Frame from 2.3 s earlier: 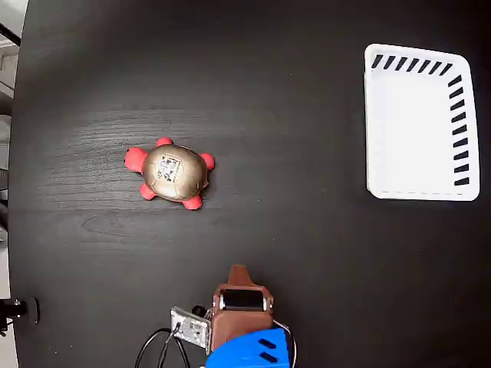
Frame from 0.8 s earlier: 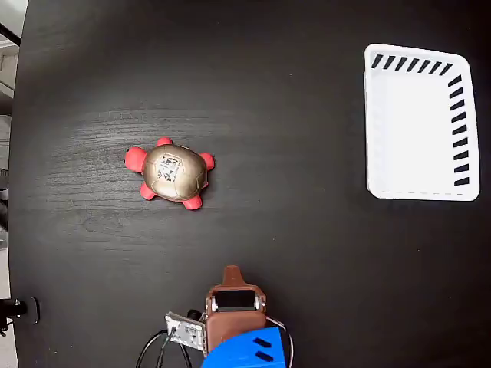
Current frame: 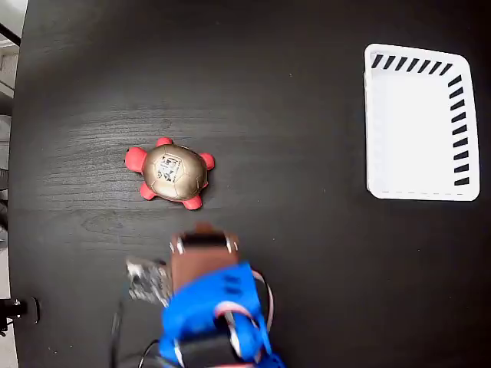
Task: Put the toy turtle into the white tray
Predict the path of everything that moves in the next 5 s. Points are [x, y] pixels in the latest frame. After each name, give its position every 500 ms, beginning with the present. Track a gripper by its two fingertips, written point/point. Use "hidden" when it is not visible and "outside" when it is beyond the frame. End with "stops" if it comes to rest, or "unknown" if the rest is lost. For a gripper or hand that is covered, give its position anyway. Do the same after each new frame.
toy turtle with gold shell: [172, 173] [172, 173] [172, 173] [172, 173] [172, 173] [172, 173] [170, 176] [178, 180] [234, 169] [343, 155] [385, 133]
brown robot gripper: [203, 224]/[204, 230] [193, 188]/[189, 217] [182, 153]/[175, 203] [180, 137]/[167, 199] [181, 137]/[167, 199] [182, 136]/[168, 198] [179, 149]/[167, 198] [185, 155]/[174, 204] [241, 140]/[229, 196] [357, 128]/[329, 181] [403, 111]/[369, 157]

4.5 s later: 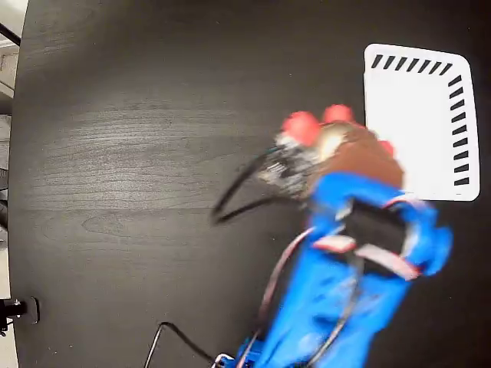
toy turtle with gold shell: [340, 156] [383, 135] [419, 117] [418, 123] [422, 125] [421, 123] [414, 119] stops
brown robot gripper: [354, 130]/[326, 182] [400, 112]/[367, 159] [440, 98]/[402, 138] [438, 104]/[401, 143] [453, 106]/[407, 147] [465, 105]/[409, 149] [458, 101]/[409, 145] [419, 92]/[393, 126] [312, 122]/[308, 136] [256, 193]/[256, 200] [249, 244]/[249, 249]

